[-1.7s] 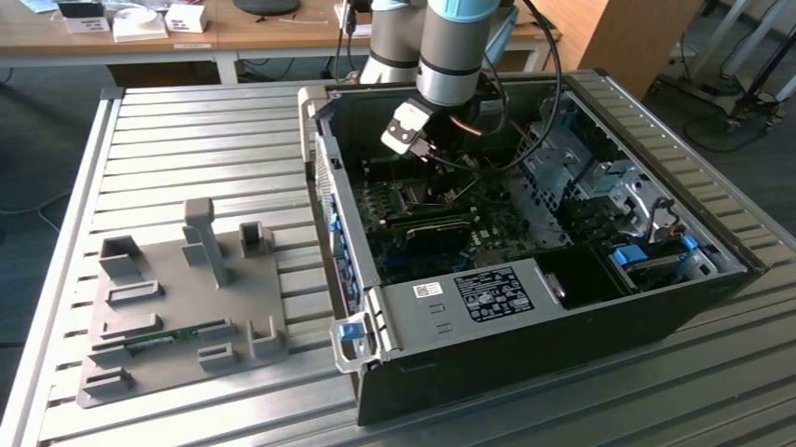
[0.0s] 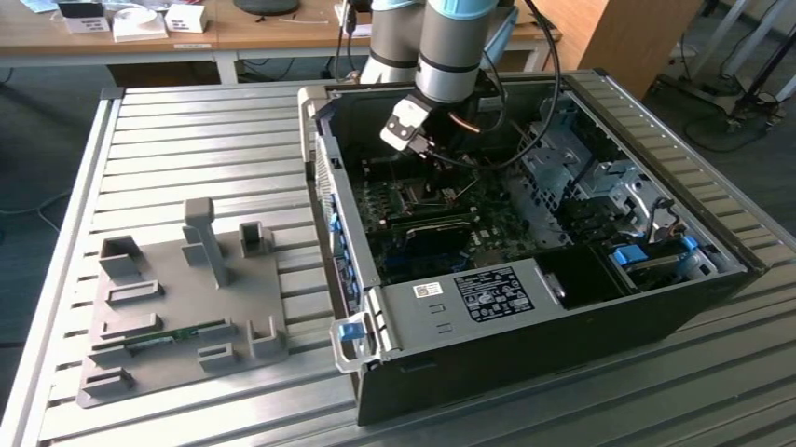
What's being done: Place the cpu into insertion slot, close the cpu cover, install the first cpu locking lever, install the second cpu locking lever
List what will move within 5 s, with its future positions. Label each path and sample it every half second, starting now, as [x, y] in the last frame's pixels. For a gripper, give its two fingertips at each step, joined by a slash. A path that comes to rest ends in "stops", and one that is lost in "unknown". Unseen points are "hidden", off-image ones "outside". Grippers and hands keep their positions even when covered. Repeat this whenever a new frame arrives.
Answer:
gripper: [432, 195]/[422, 173] [432, 195]/[422, 174] [429, 190]/[424, 180] [428, 189]/[425, 181] [428, 189]/[425, 181] [428, 189]/[425, 181] [428, 189]/[425, 181] [427, 185]/[426, 185] stops

